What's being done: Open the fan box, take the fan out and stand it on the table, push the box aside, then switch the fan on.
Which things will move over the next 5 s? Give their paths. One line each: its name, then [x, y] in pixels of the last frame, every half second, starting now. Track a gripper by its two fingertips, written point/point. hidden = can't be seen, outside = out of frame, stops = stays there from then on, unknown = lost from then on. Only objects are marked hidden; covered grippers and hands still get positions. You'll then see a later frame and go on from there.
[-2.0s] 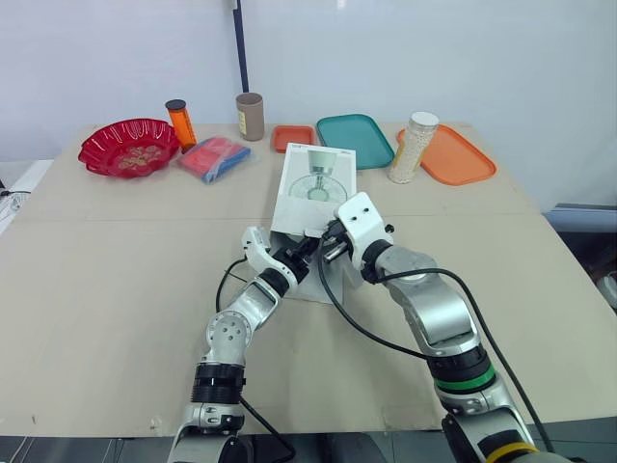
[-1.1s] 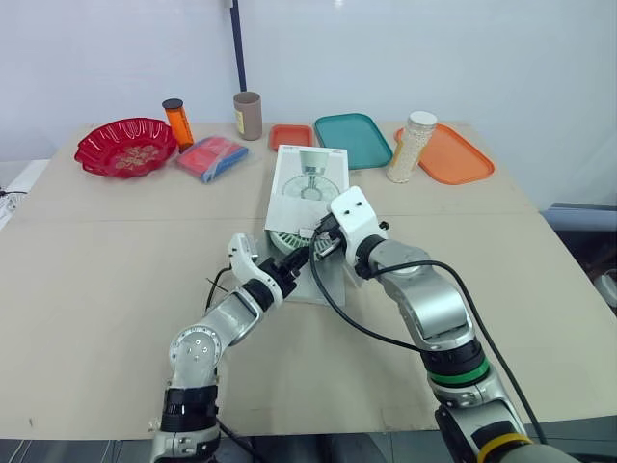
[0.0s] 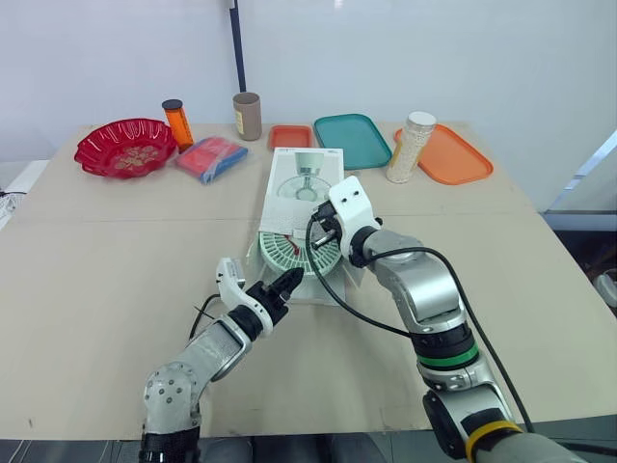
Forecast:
mint green desk fan: [301, 231] [301, 231] [303, 233] [304, 233] [304, 233] [303, 242] [296, 266] [284, 285] [277, 301] [274, 303] [272, 303]
left gripper: [304, 268]/[303, 273] [303, 271]/[302, 276] [297, 258]/[296, 266] [293, 250]/[292, 261] [292, 251]/[291, 261] [286, 261]/[285, 271] [277, 292]/[275, 302] [261, 317]/[259, 327] [254, 340]/[252, 349] [250, 341]/[248, 351] [234, 340]/[230, 350]

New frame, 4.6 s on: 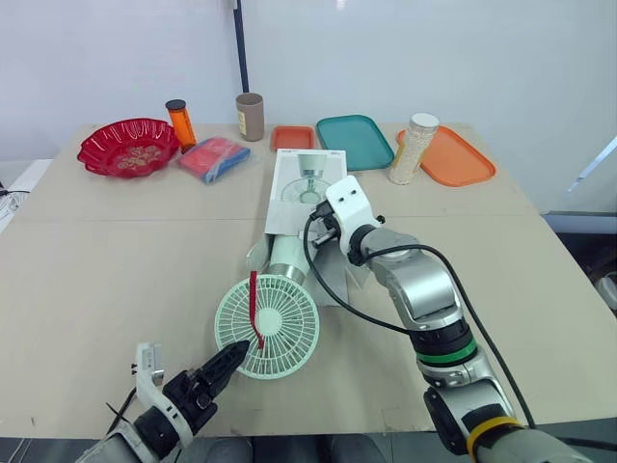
left gripper: [250, 340]/[247, 351] [230, 340]/[226, 349] [205, 334]/[190, 339] [180, 315]/[174, 329] [176, 301]/[200, 338] [186, 290]/[202, 334] [204, 281]/[212, 331] [221, 284]/[224, 331] [236, 292]/[235, 330] [256, 298]/[247, 331] [258, 301]/[252, 326]
right gripper: [316, 213]/[310, 221] [315, 213]/[309, 221] [313, 212]/[307, 220] [313, 203]/[307, 213] [325, 186]/[307, 208] [356, 213]/[342, 258] [381, 251]/[382, 310] [382, 264]/[386, 325] [375, 264]/[377, 324] [367, 254]/[363, 310] [366, 251]/[360, 306]

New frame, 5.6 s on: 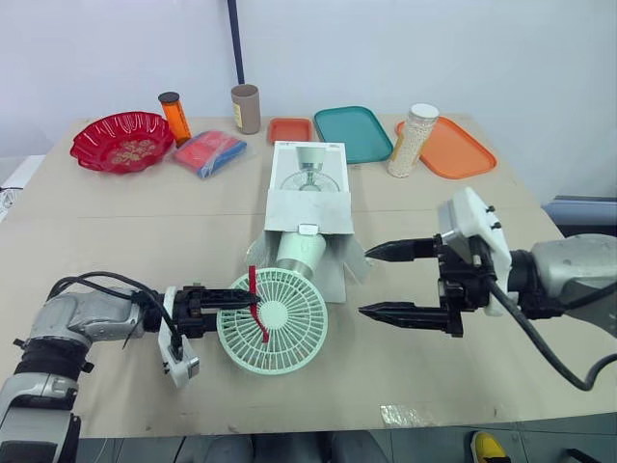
mint green desk fan: [279, 297] [267, 313] [263, 299] [231, 283] [185, 275] [139, 267] [94, 258] [96, 248] [99, 244] [108, 219] [108, 197]
left gripper: [262, 299]/[255, 321] [248, 293]/[240, 326] [236, 265]/[221, 320] [210, 255]/[212, 302] [159, 255]/[168, 292] [107, 256]/[125, 283] [56, 257]/[81, 273] [61, 221]/[86, 230] [66, 204]/[91, 210] [74, 182]/[100, 188] [76, 166]/[103, 170]
right gripper: [363, 255]/[358, 310] [359, 224]/[350, 282] [361, 215]/[348, 270] [372, 223]/[362, 278] [354, 216]/[346, 272] [336, 210]/[329, 267] [317, 204]/[312, 261] [311, 198]/[302, 255] [308, 193]/[297, 250] stops

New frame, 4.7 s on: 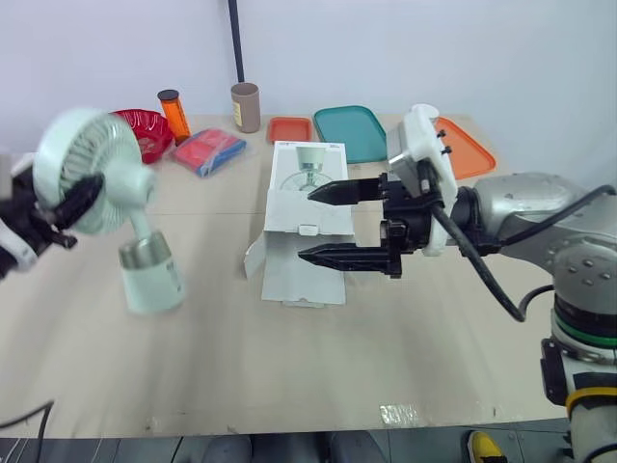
mint green desk fan: [113, 205] [104, 192] [121, 200] [119, 208] [117, 217] [115, 226] [106, 229] [102, 229] [101, 229] stops
left gripper: [77, 171]/[103, 176] [75, 162]/[102, 166] [92, 176]/[119, 179] [88, 192]/[115, 195] [85, 207]/[112, 211] [81, 223]/[109, 227] [62, 231]/[117, 245] [54, 235]/[123, 253] [84, 241]/[147, 266] [136, 250]/[183, 284] [188, 259]/[219, 303]
right gripper: [307, 197]/[297, 254] [308, 192]/[296, 249] [305, 193]/[293, 250] [299, 195]/[288, 252] [294, 197]/[282, 254] [288, 200]/[277, 256] [283, 193]/[266, 244] [280, 192]/[261, 240] [295, 202]/[274, 247] [321, 218]/[294, 256] [347, 235]/[315, 265]

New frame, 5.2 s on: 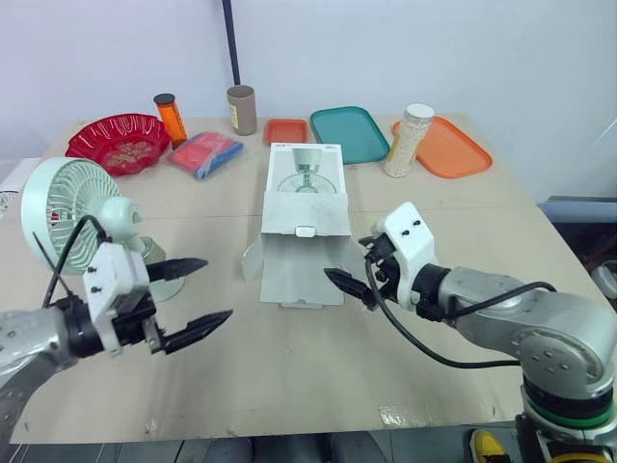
white cardboard fan box: [305, 213] [303, 213] [304, 213] [317, 221] [334, 231] [383, 249] [449, 273] [498, 278] [515, 275] stops
left gripper: [209, 262]/[233, 311] [222, 244]/[248, 286] [233, 251]/[263, 291] [242, 248]/[272, 288] [249, 242]/[278, 281] [267, 243]/[291, 284] [290, 250]/[308, 294] [303, 253]/[321, 299] stops
right gripper: [358, 241]/[323, 269] [350, 228]/[328, 245] [341, 229]/[327, 240] [358, 234]/[347, 243] [379, 240]/[372, 247] [437, 265]/[430, 272] [515, 298]/[508, 304] [576, 302]/[570, 307] [580, 290]/[561, 301] [596, 280]/[561, 307] [609, 283]/[567, 320]

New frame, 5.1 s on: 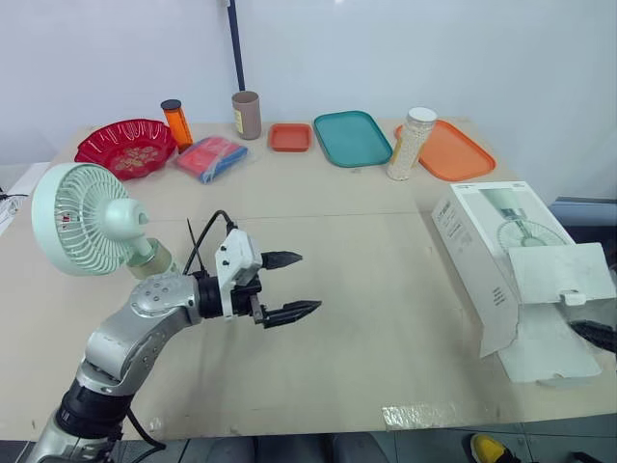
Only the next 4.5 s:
mint green desk fan: [103, 231] [97, 230] [102, 227] [105, 226] [103, 226] [99, 227] [98, 228] [101, 227] [107, 220] [110, 214]
left gripper: [304, 258]/[323, 302] [282, 268]/[303, 312] [190, 303]/[229, 337] [96, 316]/[152, 339] [42, 282]/[105, 296] [49, 235]/[113, 250] [56, 220]/[121, 233] [75, 222]/[112, 228] [80, 217]/[109, 220] [80, 211]/[110, 215]
right gripper: [611, 284]/[568, 323] [472, 201]/[444, 266] [392, 208]/[368, 259] [334, 213]/[313, 257] [315, 212]/[295, 259] [309, 211]/[289, 258] [306, 208]/[285, 253] stops

